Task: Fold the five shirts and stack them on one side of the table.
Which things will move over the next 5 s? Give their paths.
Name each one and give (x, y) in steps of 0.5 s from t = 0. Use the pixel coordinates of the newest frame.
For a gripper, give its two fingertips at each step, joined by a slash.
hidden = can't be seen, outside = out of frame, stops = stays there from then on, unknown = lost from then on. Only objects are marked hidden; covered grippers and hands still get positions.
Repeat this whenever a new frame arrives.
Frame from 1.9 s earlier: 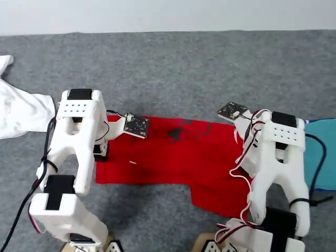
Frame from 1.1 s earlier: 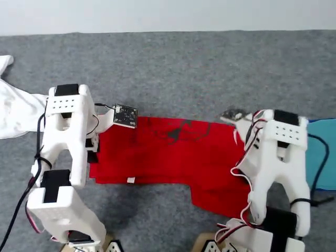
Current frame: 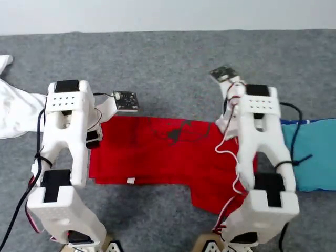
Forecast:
left gripper: (96, 149)/(88, 139) (92, 148)/(86, 137) (92, 148)/(86, 137) (93, 146)/(85, 135) (94, 143)/(85, 134) (94, 142)/(85, 134) (94, 142)/(85, 134) (94, 142)/(85, 134) (93, 137)/(83, 129) (106, 133)/(97, 124) (134, 137)/(126, 129)
right gripper: (227, 140)/(236, 132) (237, 129)/(245, 123) (231, 123)/(239, 115) (227, 147)/(236, 140) (223, 172)/(232, 164) (219, 191)/(228, 182) (219, 202)/(228, 194) (220, 196)/(229, 188) (223, 184)/(232, 176) (240, 181)/(250, 174) (265, 190)/(277, 187)

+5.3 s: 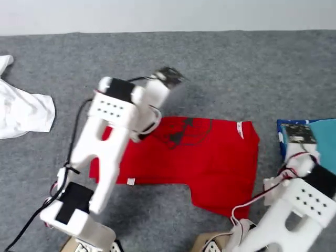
left gripper: (142, 141)/(134, 132) (179, 142)/(175, 131) (215, 141)/(212, 131) (220, 147)/(218, 136) (213, 145)/(211, 134) (206, 142)/(203, 132) (204, 143)/(202, 136) (193, 134)/(191, 129) (204, 127)/(200, 120) (154, 91)/(146, 88) (74, 84)/(64, 84)
right gripper: (268, 201)/(280, 198) outside outside (290, 247)/(295, 251) (288, 246)/(293, 251) (285, 245)/(290, 250) (284, 242)/(289, 249) (281, 233)/(287, 241) (277, 226)/(285, 233) (265, 199)/(277, 200) (250, 162)/(261, 158)

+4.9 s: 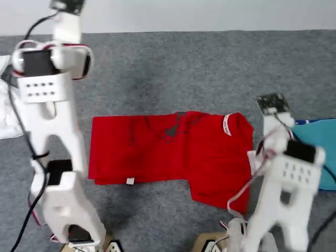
left gripper: (83, 79)/(72, 79) (60, 109)/(49, 109) (61, 128)/(50, 128) (65, 134)/(54, 133) (66, 135)/(55, 133) (67, 136)/(56, 134) (68, 137)/(57, 135) (68, 137)/(57, 135) (67, 136)/(56, 134) (72, 139)/(61, 137) (78, 141)/(67, 138)
right gripper: (254, 168)/(265, 164) (240, 150)/(250, 144) (232, 143)/(241, 137) (225, 142)/(234, 136) (224, 140)/(230, 135) (232, 134)/(236, 130) (245, 134)/(249, 131) (236, 136)/(244, 131) (239, 141)/(248, 134) (238, 178)/(247, 171) (235, 189)/(243, 182)

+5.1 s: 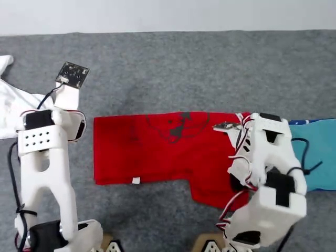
right gripper: (234, 190)/(243, 183) (236, 184)/(244, 177) (239, 174)/(247, 167) (233, 177)/(242, 171) (231, 181)/(239, 175) (233, 179)/(240, 174) (234, 167)/(242, 161) (228, 150)/(236, 144) (221, 134)/(229, 127) (217, 123)/(225, 117) (218, 140)/(227, 133)

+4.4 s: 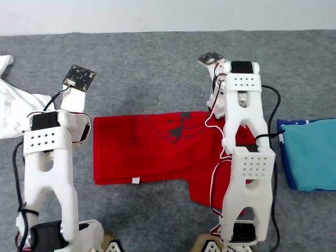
right gripper: (216, 120)/(224, 114) (218, 137)/(226, 130) (215, 148)/(223, 141) (195, 143)/(202, 135) (193, 142)/(200, 134) (194, 148)/(202, 140) (205, 169)/(213, 161) (216, 190)/(225, 182) (221, 200)/(230, 192) (217, 203)/(226, 197) (223, 201)/(226, 198)

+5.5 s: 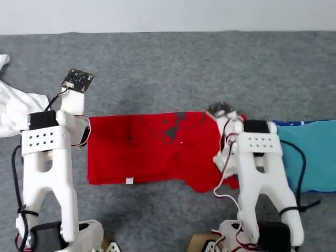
red t-shirt: (172, 149) (167, 145) stops
left gripper: (83, 146)/(73, 143) (83, 146)/(73, 143) (85, 147)/(74, 144) (85, 148)/(75, 144) (85, 147)/(75, 143) (85, 146)/(75, 143) (85, 146)/(75, 143) (85, 146)/(75, 143) (86, 149)/(75, 145) (86, 150)/(75, 146) (89, 150)/(78, 148)
right gripper: (226, 176)/(229, 173) (215, 144)/(218, 141) (210, 117)/(213, 114) (209, 114)/(215, 108) (216, 143)/(223, 136) (198, 146)/(205, 138) (183, 141)/(190, 133) (191, 140)/(198, 131) (186, 150)/(194, 141) (173, 152)/(180, 143) (173, 136)/(181, 128)

